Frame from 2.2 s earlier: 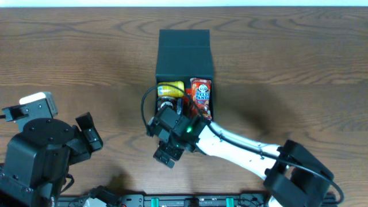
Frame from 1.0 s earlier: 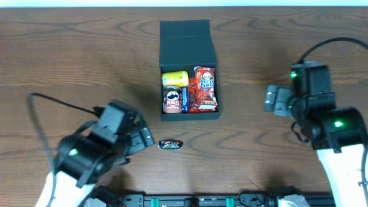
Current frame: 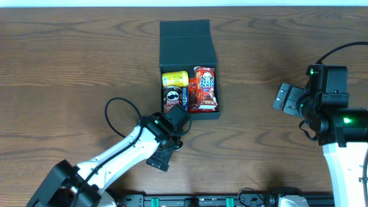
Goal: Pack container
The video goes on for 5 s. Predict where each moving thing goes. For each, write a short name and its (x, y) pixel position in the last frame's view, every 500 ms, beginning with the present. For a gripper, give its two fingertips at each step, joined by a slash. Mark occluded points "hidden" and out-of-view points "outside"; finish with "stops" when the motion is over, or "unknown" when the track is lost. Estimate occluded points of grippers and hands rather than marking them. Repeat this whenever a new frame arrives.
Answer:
small dark-wrapped candy bar: (170, 145) (170, 145) (171, 146) (180, 144) (185, 122) (187, 95) hidden hidden (192, 88) stops
robot's left gripper: (164, 163)/(174, 139) (165, 157)/(173, 138) (169, 147)/(170, 146) (180, 140)/(181, 139) (177, 118)/(177, 118) (188, 94)/(188, 94) (184, 88)/(198, 91) (149, 52)/(177, 50) (133, 44)/(153, 34) (160, 55)/(175, 45) (170, 49)/(184, 42)

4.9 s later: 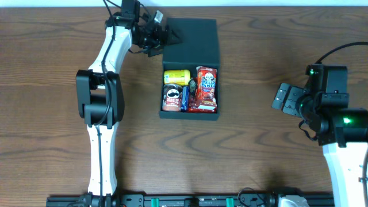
dark green box with hinged lid: (190, 70) (197, 75) (197, 84) (196, 93) (195, 100) (195, 101) (195, 101) (195, 101) (195, 102) (194, 102) (195, 98)
robot's left gripper: (166, 50)/(181, 41) (178, 48)/(189, 43) (179, 47)/(189, 47) (181, 57)/(192, 62) (156, 65)/(175, 75) (109, 100)/(141, 105) (126, 140)/(155, 141) (132, 145)/(160, 144) (135, 135)/(162, 133) (137, 128)/(164, 125) (146, 122)/(172, 122)
robot's right gripper: (279, 93)/(312, 103) (279, 93)/(312, 103) (278, 91)/(311, 101) (280, 89)/(313, 99) (265, 87)/(299, 90) (227, 90)/(257, 84) (199, 102)/(226, 94) (199, 101)/(226, 95) (199, 99)/(226, 93) stops

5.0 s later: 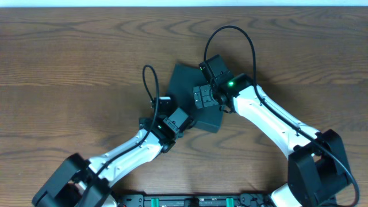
robot's left gripper: (146, 122)/(172, 122) (141, 110)/(170, 112) (118, 94)/(145, 91) (126, 99)/(152, 98) (131, 105)/(156, 102) (132, 113)/(157, 108) (132, 114)/(157, 108) (128, 108)/(154, 103) (107, 117)/(139, 116) (88, 141)/(121, 136) (88, 143)/(120, 137)
robot's right gripper: (200, 98)/(226, 92) (204, 98)/(231, 93) (234, 99)/(264, 102) (235, 97)/(263, 101) (229, 89)/(255, 94) (223, 84)/(249, 88) (223, 83)/(249, 88) (229, 83)/(257, 87) (255, 98)/(290, 99) (269, 134)/(306, 129) (260, 147)/(294, 138)

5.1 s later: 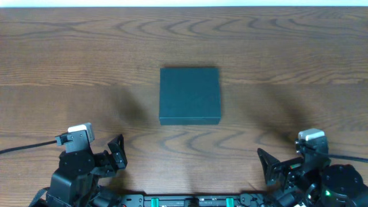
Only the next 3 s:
robot's left gripper: (88, 143)/(120, 137) (88, 143)/(120, 137) (88, 143)/(120, 137) (88, 143)/(120, 137) (88, 143)/(120, 137) (88, 145)/(120, 142) (96, 155)/(125, 156)
robot's right gripper: (260, 150)/(293, 141) (263, 150)/(298, 143) (269, 145)/(302, 146) (261, 152)/(291, 152) stops

